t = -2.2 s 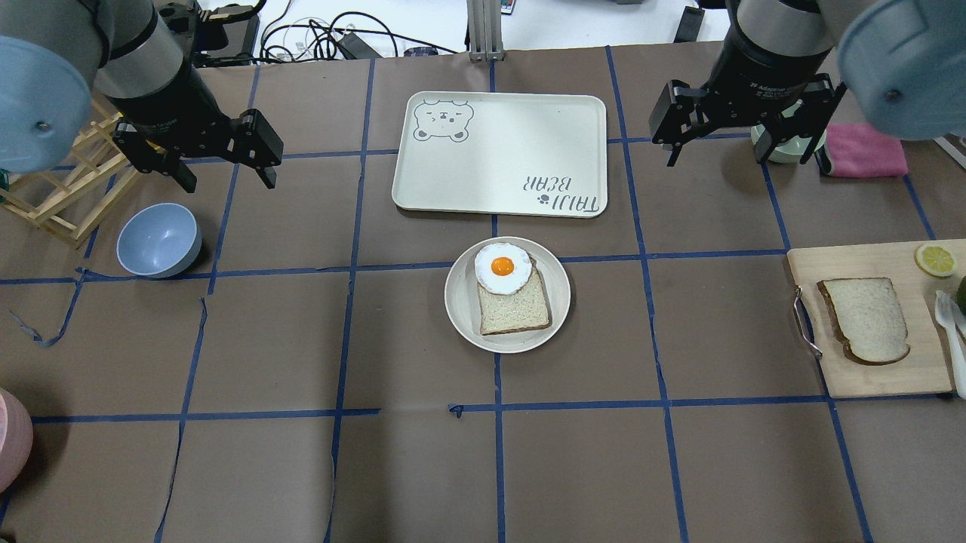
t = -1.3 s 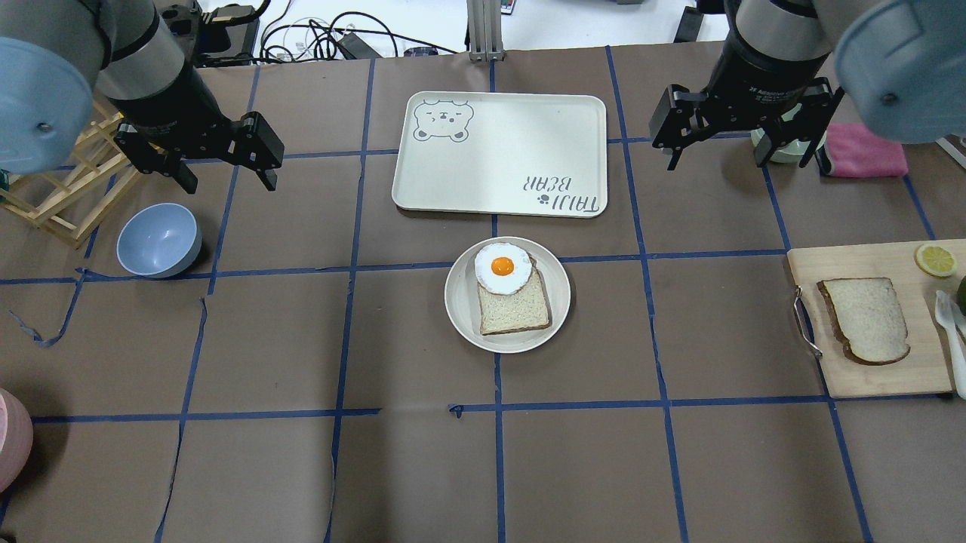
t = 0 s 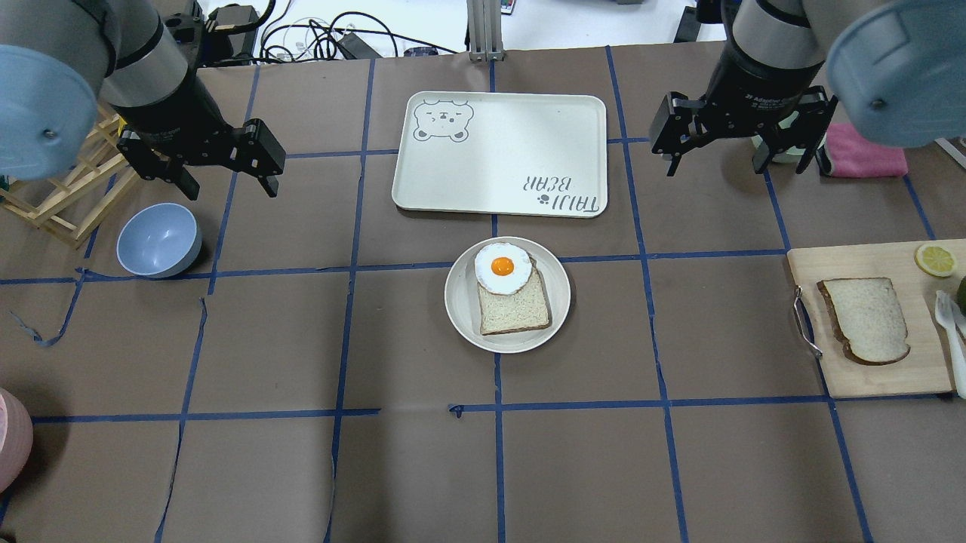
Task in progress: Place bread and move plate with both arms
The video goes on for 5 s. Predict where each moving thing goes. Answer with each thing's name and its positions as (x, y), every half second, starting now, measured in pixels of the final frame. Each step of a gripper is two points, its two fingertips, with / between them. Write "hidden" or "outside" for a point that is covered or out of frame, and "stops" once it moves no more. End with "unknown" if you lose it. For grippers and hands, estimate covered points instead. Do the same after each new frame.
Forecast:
bread slice with dark crust: (865, 320) (865, 320) (865, 320) (865, 320) (865, 320) (865, 320) (865, 320) (865, 320) (868, 320) (875, 320) (890, 306)
robot's right gripper: (672, 168)/(753, 166) (672, 169)/(752, 168) (686, 187)/(765, 186) (773, 231)/(847, 228) (787, 276)/(848, 273) (817, 304)/(850, 302) (817, 311)/(850, 308) (824, 319)/(850, 317) (830, 322)/(844, 321) (847, 314)/(848, 314) (869, 296)/(871, 296)

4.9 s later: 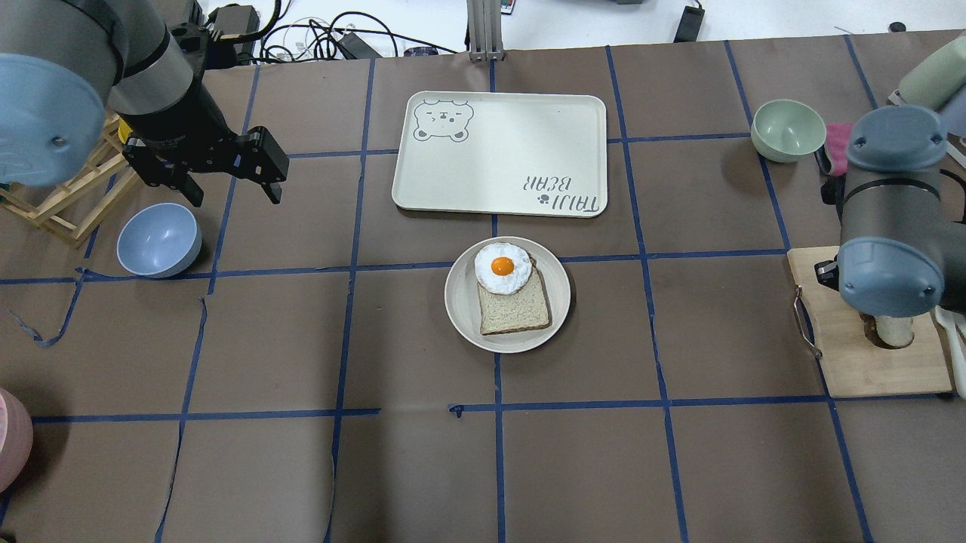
bread slice with dark crust: (887, 311) (891, 279) (788, 259) (620, 304) (581, 297) (542, 291) (510, 284) (511, 279) stops
robot's left gripper: (203, 201)/(275, 198) (203, 200)/(275, 197) (203, 199)/(275, 196) (202, 196)/(274, 193) (202, 195)/(274, 192) (203, 196)/(275, 193) (203, 196)/(275, 193) (204, 196)/(276, 193) (211, 201)/(281, 196) (232, 217)/(298, 212) (309, 219)/(367, 214)
robot's right gripper: (866, 298)/(868, 298) (875, 256)/(877, 256) (732, 244)/(734, 244) (602, 280)/(604, 280) (540, 277)/(542, 277) (501, 265)/(502, 266) (497, 262)/(498, 263) (485, 248)/(523, 251) (544, 196)/(611, 199) (577, 179)/(652, 174) (599, 184)/(677, 177)

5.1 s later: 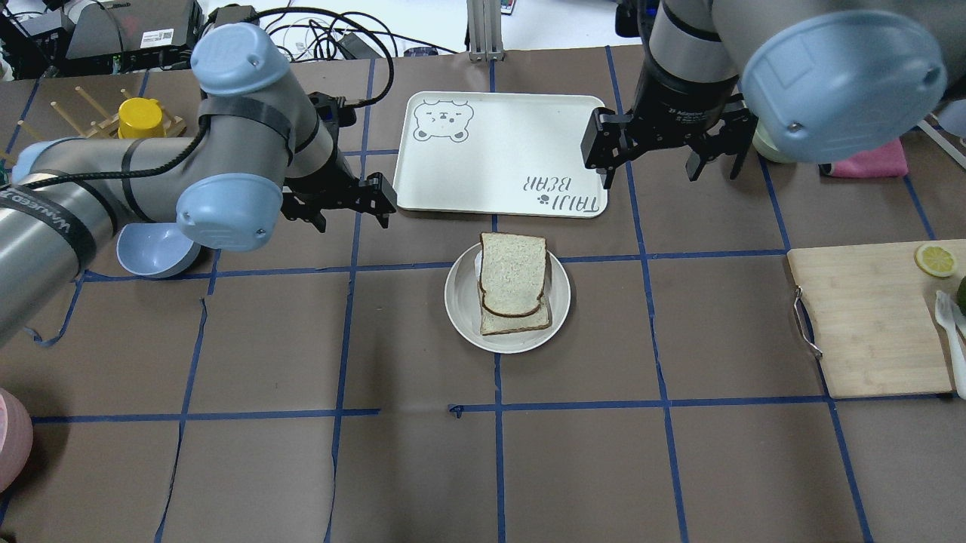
bread slice with dark crust: (512, 275) (512, 275) (512, 275) (512, 275) (507, 259) (502, 213) (499, 167) (498, 125) stops
round white plate: (507, 294) (507, 294) (507, 294) (507, 294) (503, 279) (498, 234) (494, 188) (491, 144) (500, 139) stops
square bread slice: (513, 299) (513, 299) (513, 299) (513, 299) (509, 283) (505, 240) (501, 196) (497, 152) (504, 147) stops
robot's left gripper: (322, 225)/(380, 220) (378, 252)/(430, 249) (410, 278)/(450, 276) (426, 288)/(459, 286) (442, 276)/(445, 276) (446, 243)/(448, 242) (424, 186)/(427, 185) (433, 144)/(435, 144) (446, 137)/(449, 136) (414, 134)/(454, 121) (341, 113)/(395, 98)
robot's right gripper: (608, 181)/(686, 174) (653, 155)/(732, 150) (679, 133)/(760, 131) stops

